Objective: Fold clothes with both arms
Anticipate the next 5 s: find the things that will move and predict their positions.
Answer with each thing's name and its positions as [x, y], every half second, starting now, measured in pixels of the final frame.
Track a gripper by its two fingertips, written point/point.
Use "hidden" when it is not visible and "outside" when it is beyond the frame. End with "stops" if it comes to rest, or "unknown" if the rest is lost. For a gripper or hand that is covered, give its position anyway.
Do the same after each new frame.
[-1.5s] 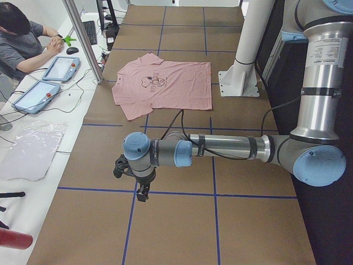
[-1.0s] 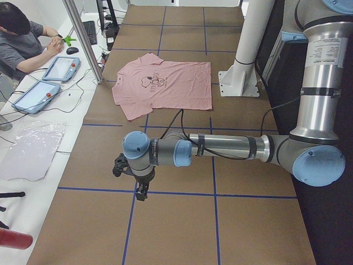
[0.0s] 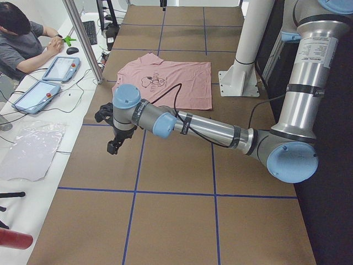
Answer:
robot's left gripper: [115, 153]/[129, 138] [116, 137]/[130, 125] [121, 137]/[133, 124] [123, 137]/[133, 124] [122, 136]/[132, 123] [122, 135]/[132, 122] [122, 134]/[132, 121] [122, 133]/[132, 120] [121, 132]/[131, 119] stops
robot's right gripper: [164, 11]/[162, 7] [154, 29]/[153, 25] [149, 45]/[149, 40] [149, 53]/[149, 48] [150, 56]/[150, 50] [150, 56]/[150, 52] [148, 55]/[148, 54] [146, 55]/[146, 55] [143, 63]/[143, 63] [141, 68]/[141, 67] [138, 69]/[138, 69]

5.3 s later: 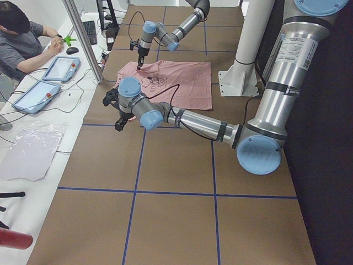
robot's left gripper: [121, 129]/[131, 116] [122, 121]/[129, 107] [124, 112]/[128, 100] [124, 118]/[127, 107] [126, 123]/[128, 113] [126, 123]/[129, 113] [127, 121]/[128, 116] [128, 117]/[128, 117] [130, 106]/[130, 106] [136, 86]/[136, 86] [136, 83]/[136, 83]
robot's right gripper: [138, 69]/[138, 69] [141, 70]/[142, 64] [149, 57]/[151, 51] [152, 46]/[154, 41] stops

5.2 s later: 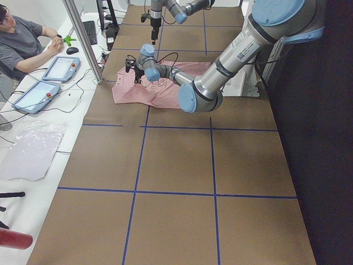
robot's left gripper: [136, 83]/[136, 82] [142, 86]/[142, 76] [153, 90]/[154, 79] [159, 93]/[161, 82] [160, 93]/[162, 83] [160, 92]/[162, 82] [160, 92]/[161, 82] [160, 92]/[161, 81] [160, 92]/[161, 81] [160, 93]/[161, 82] [172, 102]/[171, 91]
robot's right gripper: [154, 45]/[156, 40] [155, 44]/[157, 39] [172, 47]/[174, 42] [195, 60]/[196, 55] [202, 65]/[203, 59] [203, 65]/[204, 58] [205, 66]/[206, 59] [206, 67]/[207, 60] [207, 65]/[207, 64] stops

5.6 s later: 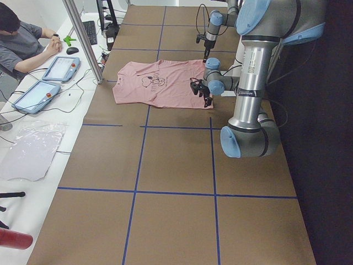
robot's left gripper: [205, 107]/[200, 97] [213, 109]/[207, 101] [213, 110]/[208, 102] [213, 110]/[208, 102] [214, 111]/[209, 103] [215, 112]/[210, 104] [215, 111]/[210, 103] [214, 111]/[210, 104] [213, 110]/[211, 106] [212, 108]/[211, 106] [211, 106]/[211, 106]

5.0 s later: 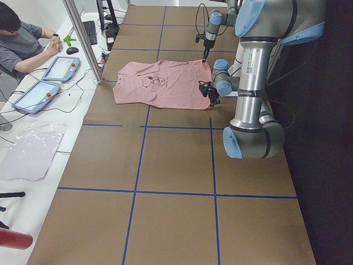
pink printed T-shirt: [165, 84] [173, 83] [180, 81] [184, 81] [175, 82] [169, 83] [164, 83] [163, 84] [161, 85] stops
robot's left gripper: [211, 106]/[211, 106] [212, 101]/[212, 101] [226, 90]/[226, 90] [229, 84]/[229, 84] [206, 89]/[206, 88] [179, 94]/[179, 94] [156, 99]/[156, 99] [146, 109]/[146, 108] [145, 105]/[145, 105] [145, 105]/[145, 103] [143, 104]/[143, 94]
robot's right gripper: [203, 62]/[203, 62] [205, 60]/[205, 59] [215, 53]/[215, 52] [219, 45]/[219, 45] [195, 50]/[195, 50] [173, 50]/[173, 49] [157, 54]/[157, 54] [144, 60]/[144, 60] [140, 60]/[140, 60] [140, 60]/[141, 58] [146, 59]/[147, 54]

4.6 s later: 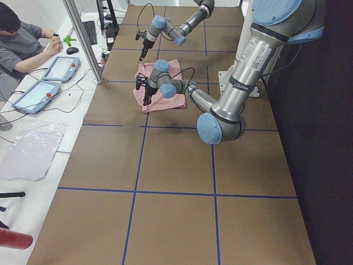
pink printed T-shirt: [160, 86] [160, 86] [160, 86] [160, 86] [160, 86] [160, 86] [161, 86] [164, 84] [167, 83] [172, 81] [178, 78]
robot's left gripper: [144, 106]/[144, 101] [144, 102]/[144, 91] [147, 93]/[147, 82] [148, 92]/[148, 80] stops
robot's right gripper: [140, 61]/[141, 58] [151, 57]/[152, 51] [169, 55]/[171, 49] [174, 61]/[175, 54] [175, 63]/[176, 56] [175, 63]/[175, 57] [175, 62]/[175, 60] [175, 61]/[175, 61] [186, 58]/[186, 58] [206, 56]/[206, 56] [220, 56]/[219, 55]

